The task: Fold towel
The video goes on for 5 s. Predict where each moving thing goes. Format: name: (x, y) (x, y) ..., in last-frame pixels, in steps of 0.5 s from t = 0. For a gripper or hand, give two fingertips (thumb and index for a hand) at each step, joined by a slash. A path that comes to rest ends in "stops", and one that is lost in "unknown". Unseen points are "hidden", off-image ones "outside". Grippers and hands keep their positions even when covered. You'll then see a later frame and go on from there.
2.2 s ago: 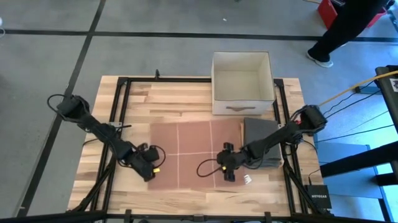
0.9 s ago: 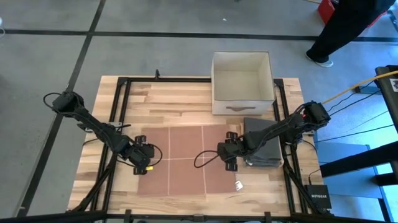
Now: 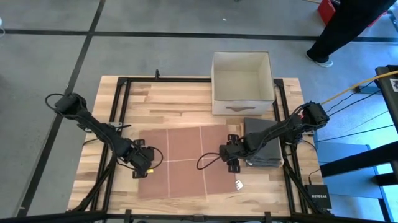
pink towel: (186, 162) (185, 162) (184, 161) (184, 155) (184, 150) (185, 173) (187, 188) (188, 166) (185, 161) (185, 161) (181, 165)
robot's left gripper: (147, 159)/(147, 166) (144, 158)/(144, 166) (141, 162)/(141, 164) (143, 160)/(143, 160) (141, 148)/(141, 148) (141, 156)/(141, 156) (141, 168)/(141, 168) (141, 153)/(141, 153) (141, 149)/(143, 154) (164, 159)/(165, 165) (164, 160)/(165, 166)
robot's right gripper: (226, 160)/(226, 152) (225, 159)/(224, 151) (228, 158)/(227, 154) (227, 153)/(227, 153) (228, 141)/(228, 141) (229, 150)/(229, 150) (229, 167)/(229, 166) (230, 149)/(230, 149) (231, 145)/(233, 138) (222, 159)/(225, 150) (230, 160)/(236, 155)

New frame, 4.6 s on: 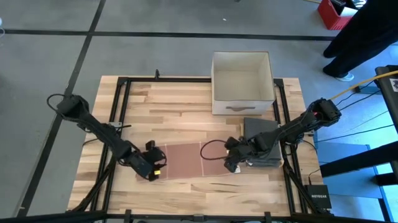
pink towel: (185, 161) (180, 166) (179, 168) (179, 167) (180, 168) (179, 168) (177, 167) (172, 168) stops
robot's left gripper: (165, 159)/(166, 165) (163, 162)/(163, 167) (158, 165)/(159, 170) (161, 164)/(162, 169) (163, 165)/(163, 171) (176, 163)/(176, 169) (190, 158)/(190, 164) (190, 158)/(191, 164) (186, 158)/(186, 164) (180, 162)/(181, 168) (191, 160)/(191, 166)
robot's right gripper: (224, 159)/(228, 152) (227, 162)/(233, 157) (219, 165)/(225, 161) (220, 172)/(225, 168) (216, 167)/(220, 164) (217, 162)/(218, 162) (213, 162)/(214, 161) (199, 155)/(199, 155) (194, 155)/(195, 155) (194, 156)/(194, 156) (191, 154)/(192, 154)

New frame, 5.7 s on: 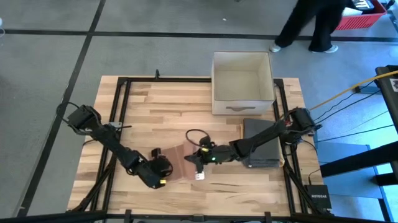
pink towel: (170, 164) (171, 165) (172, 166) (172, 167) (173, 167) (174, 167) (175, 167) (176, 167) (177, 167) (180, 170) (185, 171)
hand on the left: outside outside outside outside (94, 5)/(93, 9) outside outside outside (67, 2)/(67, 7) outside outside
hand on the right: outside outside outside outside (101, 10)/(97, 14) outside outside outside (78, 3)/(75, 8) (112, 2)/(108, 4) outside
robot's left gripper: (170, 165)/(171, 171) (173, 166)/(173, 172) (157, 169)/(158, 175) (160, 167)/(161, 173) (157, 171)/(158, 176) (161, 163)/(162, 169) (158, 161)/(160, 166) (160, 163)/(162, 169) (162, 155)/(163, 160) (159, 162)/(160, 167) (164, 174)/(165, 179)
robot's right gripper: (186, 157)/(186, 156) (172, 161)/(172, 161) (171, 162)/(171, 161) (169, 161)/(169, 161) (167, 163)/(170, 160) (171, 176)/(171, 168) (175, 178)/(175, 169) (183, 178)/(182, 169) (201, 159)/(203, 151) (194, 170)/(195, 162) (199, 174)/(199, 164)

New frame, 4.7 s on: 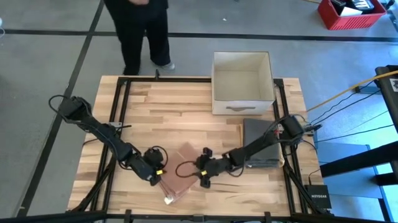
pink towel: (182, 172) (187, 171) (191, 171) (191, 171) (187, 172) (183, 173) (182, 173) (182, 173) (181, 175) (183, 178) (185, 177)
gray-topped stack of folded towels: (262, 142) (262, 142) (262, 142) (254, 142) (240, 142) (226, 141) (221, 141) stops
robot's left gripper: (164, 167)/(165, 172) (164, 167)/(165, 173) (173, 144)/(175, 149) (174, 144)/(175, 149) (173, 145)/(175, 150) (172, 146)/(174, 151) (178, 144)/(178, 152) (181, 151)/(180, 158) (180, 154)/(180, 155) (180, 161)/(180, 161) (182, 159)/(182, 159)
robot's right gripper: (193, 174)/(194, 165) (205, 169)/(203, 160) (233, 154)/(233, 145) (260, 150)/(260, 142) (229, 153)/(229, 145) (219, 145)/(219, 138) (216, 160)/(216, 152) (212, 155)/(214, 148) (212, 152)/(214, 145) (206, 160)/(207, 153) (199, 153)/(200, 144)

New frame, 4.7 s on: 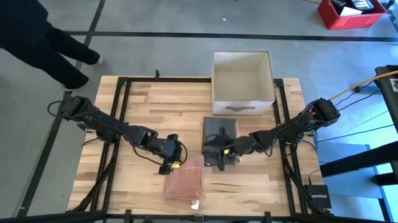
pink towel: (184, 178) (185, 177) (185, 177) (197, 169) (209, 162) (220, 160) (222, 162) stops
robot's left gripper: (181, 160)/(181, 161) (182, 159)/(182, 159) (182, 159)/(182, 159) (190, 163)/(189, 164) (206, 150)/(206, 151) (219, 137)/(219, 138) (215, 150)/(215, 151) (213, 144)/(213, 148) (212, 134)/(211, 141) (212, 138)/(211, 144) (213, 133)/(212, 140)
robot's right gripper: (202, 152)/(203, 145) (196, 159)/(195, 150) (196, 164)/(195, 158) (202, 169)/(201, 168) (220, 159)/(220, 158) (233, 148)/(233, 147) (235, 154)/(235, 154) (236, 151)/(236, 150) stops

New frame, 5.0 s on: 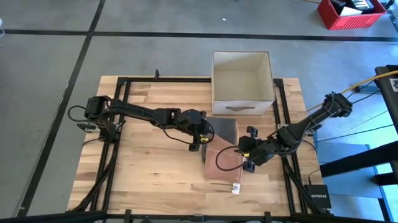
pink towel: (223, 160) (223, 157) (223, 153) (223, 149) (222, 144) (221, 138) (221, 134) stops
robot's left gripper: (213, 133)/(212, 140) (210, 145)/(209, 147) (207, 145)/(207, 145) (207, 128)/(207, 128) (205, 120)/(205, 120) (204, 114)/(204, 114) (202, 113)/(203, 118) (196, 116)/(196, 123) (181, 121)/(181, 123) (167, 124)/(167, 124) (156, 127)/(156, 127)
robot's right gripper: (235, 151)/(235, 150) (235, 151)/(235, 150) (235, 150)/(235, 150) (236, 132)/(236, 131) (231, 122)/(232, 121) (229, 117)/(229, 116) (229, 119)/(231, 115) (232, 130)/(232, 123) (239, 129)/(239, 128) (242, 130)/(242, 130) (243, 130)/(243, 130)

